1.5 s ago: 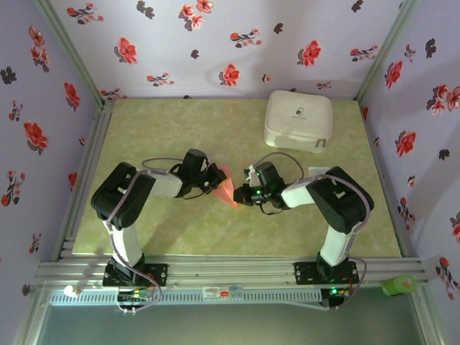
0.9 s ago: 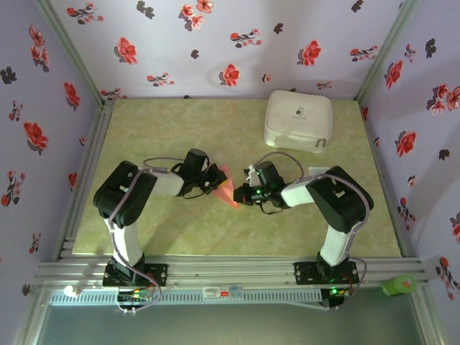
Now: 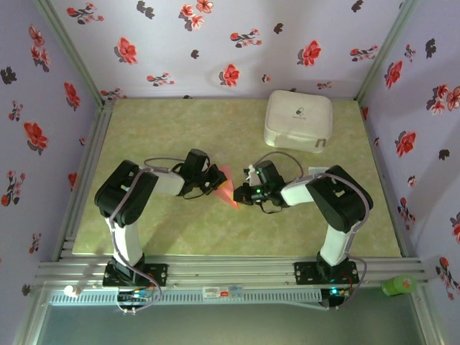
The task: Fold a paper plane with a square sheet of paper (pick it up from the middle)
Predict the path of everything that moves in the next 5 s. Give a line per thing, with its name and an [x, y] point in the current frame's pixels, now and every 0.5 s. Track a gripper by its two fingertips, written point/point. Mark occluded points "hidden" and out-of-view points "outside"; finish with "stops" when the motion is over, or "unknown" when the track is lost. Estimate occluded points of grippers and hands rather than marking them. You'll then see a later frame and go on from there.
robot's right gripper: [233, 198]/[233, 198] [232, 198]/[233, 198] [232, 199]/[234, 200] [234, 202]/[235, 203] [236, 205]/[237, 205] [238, 208]/[238, 208] [238, 208]/[239, 208] [239, 208]/[241, 209] [238, 201]/[239, 201] [229, 203]/[229, 203] [233, 206]/[233, 206]

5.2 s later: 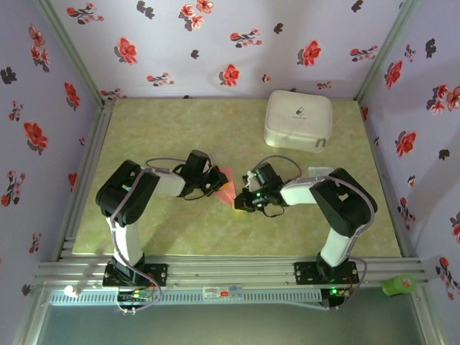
robot's left gripper: [227, 182]/[228, 182] [227, 182]/[228, 182] [227, 182]/[228, 182] [227, 182]/[228, 182] [226, 180]/[227, 179] [231, 188]/[231, 188] [226, 187]/[226, 187] [217, 179]/[217, 178] [206, 172]/[207, 171] [208, 165]/[210, 164] [223, 184]/[224, 183]
robot's right gripper: [234, 208]/[234, 208] [239, 209]/[239, 209] [230, 195]/[230, 195] [232, 197]/[232, 197] [234, 199]/[234, 199] stops

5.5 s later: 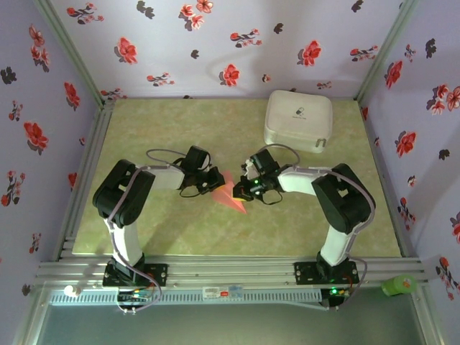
robot's left gripper: [223, 184]/[224, 184] [223, 184]/[224, 183] [223, 184]/[224, 184] [223, 184]/[224, 184] [223, 184]/[224, 184] [223, 184]/[224, 183] [225, 178]/[228, 176] [236, 192]/[236, 192] [233, 194]/[234, 193] [219, 182]/[220, 181] [203, 172]/[206, 170]
robot's right gripper: [233, 197]/[233, 197] [226, 195]/[226, 195] [234, 205]/[235, 205] [241, 213]/[242, 213] [237, 200]/[237, 200] [238, 206]/[238, 206] stops

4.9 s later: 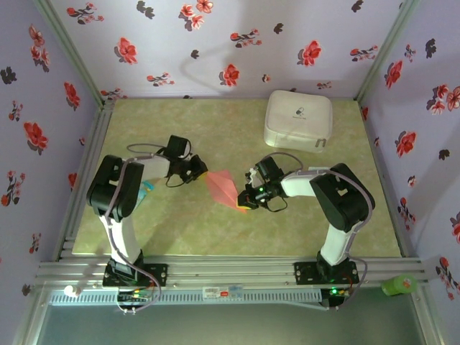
pink folded paper: [224, 190] [224, 190] [225, 189] [226, 189] [226, 189] [227, 189] [227, 189] [228, 188] [234, 178] [246, 158] [239, 175]
robot's left gripper: [205, 172]/[207, 171] [223, 170]/[226, 169] [224, 186]/[226, 185] [224, 186]/[226, 184] [224, 186]/[226, 184] [224, 186]/[226, 184] [224, 185]/[226, 184] [223, 185]/[227, 182] [214, 161]/[221, 157] [190, 160]/[198, 157] [173, 161]/[184, 156]
robot's right gripper: [238, 206]/[238, 206] [239, 205]/[239, 205] [240, 203]/[243, 205] [245, 206]/[250, 210] [245, 207]/[251, 210] [243, 203]/[247, 207] [240, 199]/[244, 202] [242, 198]/[242, 199] [248, 187]/[248, 187] [263, 171]/[263, 171] [249, 193]/[250, 192]

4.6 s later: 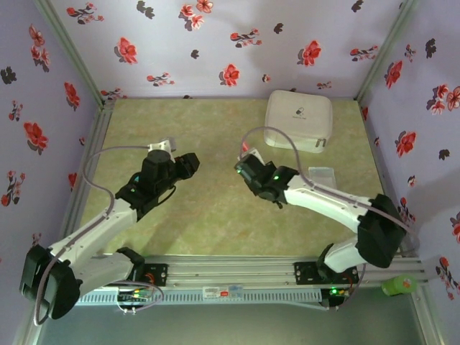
pink folded paper: [248, 155] [237, 180] [231, 196] [231, 196] [231, 196] [233, 194] [240, 192] stops
robot's left gripper: [187, 159]/[195, 156] [172, 161]/[183, 156] [176, 165]/[185, 161] [186, 173]/[195, 168] [172, 170]/[190, 161] [178, 173]/[187, 164] [227, 173]/[231, 170] [234, 178]/[236, 177] [232, 183]/[234, 182] stops
robot's right gripper: [263, 173]/[263, 173] [245, 199]/[246, 198] [236, 201]/[241, 198] [233, 199]/[233, 199] [231, 205]/[231, 205] [230, 199]/[231, 199] [237, 181]/[240, 183] [257, 185]/[260, 188] [253, 188]/[258, 191] [251, 189]/[256, 193] [249, 180]/[255, 184]

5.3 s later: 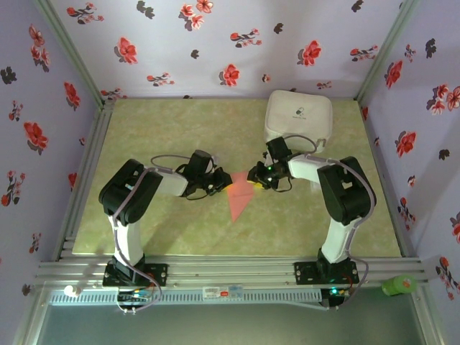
robot's right gripper: [248, 181]/[254, 184] [247, 184]/[251, 186] [248, 189]/[253, 192] [248, 194]/[253, 198] [248, 194]/[253, 198] [247, 197]/[252, 200] [247, 195]/[252, 199] [245, 186]/[251, 190] [249, 180]/[255, 184] stops

